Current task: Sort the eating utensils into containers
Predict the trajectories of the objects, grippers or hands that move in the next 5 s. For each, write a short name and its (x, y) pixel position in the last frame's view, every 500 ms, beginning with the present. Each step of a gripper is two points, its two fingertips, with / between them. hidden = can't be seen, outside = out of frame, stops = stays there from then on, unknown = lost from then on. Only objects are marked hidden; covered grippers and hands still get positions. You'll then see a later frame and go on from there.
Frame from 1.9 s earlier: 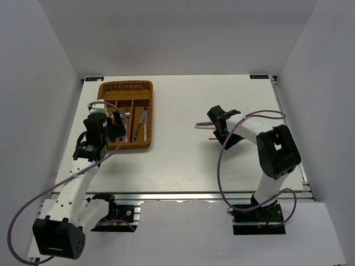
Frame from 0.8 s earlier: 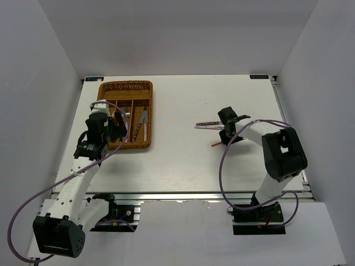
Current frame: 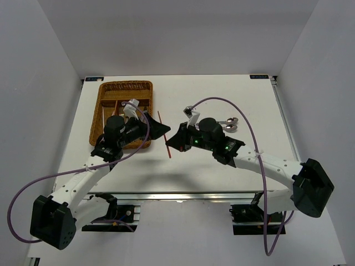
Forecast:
red-orange chopstick: (164, 135) (153, 132) (128, 126) (112, 124) (112, 126) (112, 126) hidden hidden hidden hidden hidden
pink-handled spoon: (216, 128) (216, 128) (216, 128) (216, 128) (216, 128) (216, 128) (216, 128) (216, 130) (222, 137) (203, 133) (182, 137)
robot's left gripper: (159, 128)/(170, 128) (158, 124)/(158, 124) (96, 99)/(96, 99) (92, 111)/(98, 111) (87, 109)/(103, 107) (85, 126)/(105, 118) (102, 133)/(120, 128) (104, 133)/(122, 128) (105, 133)/(123, 128) (145, 125)/(158, 123) (155, 121)/(167, 118)
robot's right gripper: (167, 142)/(167, 142) (160, 143)/(167, 141) (185, 134)/(200, 133) (196, 132)/(212, 130) (199, 127)/(215, 129) (214, 125)/(224, 132) (212, 124)/(219, 131) (212, 128)/(217, 134) (219, 134)/(220, 135) (204, 136)/(206, 137) (177, 141)/(178, 140)

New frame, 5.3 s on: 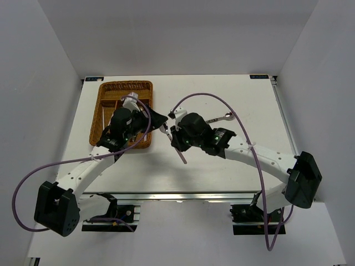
pink-handled spoon: (173, 144) (161, 128) (127, 92) (120, 89) (125, 95) stops
dark-handled spoon: (215, 120) (215, 120) (215, 120) (215, 120) (215, 120) (216, 122) (216, 124) (205, 126) (177, 130) (164, 125) (136, 93)
robot's left gripper: (158, 121)/(167, 118) (156, 115)/(156, 115) (104, 80)/(104, 80) (106, 84)/(110, 79) (94, 77)/(103, 64) (83, 86)/(97, 74) (90, 108)/(105, 98) (110, 108)/(125, 100) (157, 116)/(170, 113) (162, 114)/(162, 114) (110, 74)/(110, 74)
robot's right gripper: (172, 143)/(174, 142) (171, 139)/(186, 130) (201, 131)/(219, 128) (202, 137)/(219, 133) (203, 116)/(219, 120) (211, 119)/(219, 125) (214, 123)/(218, 126) (210, 130)/(212, 131) (172, 134)/(173, 134) (172, 137)/(176, 134) (199, 123)/(215, 118)

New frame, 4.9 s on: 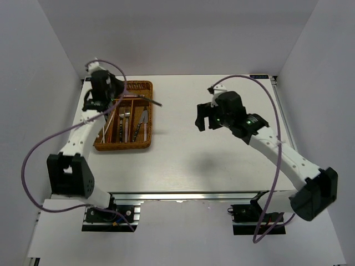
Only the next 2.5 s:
dark-handled spoon: (140, 96) (120, 84) (128, 97) stops
robot's left gripper: (122, 83)/(122, 83) (104, 76)/(104, 76) (107, 92)/(116, 81) (77, 65)/(92, 54) (81, 134)/(99, 123) (79, 140)/(99, 130)
robot's right gripper: (195, 123)/(211, 118) (202, 130)/(219, 124) (202, 130)/(218, 125) (215, 122)/(234, 120) (238, 127)/(259, 128) (238, 137)/(258, 136)

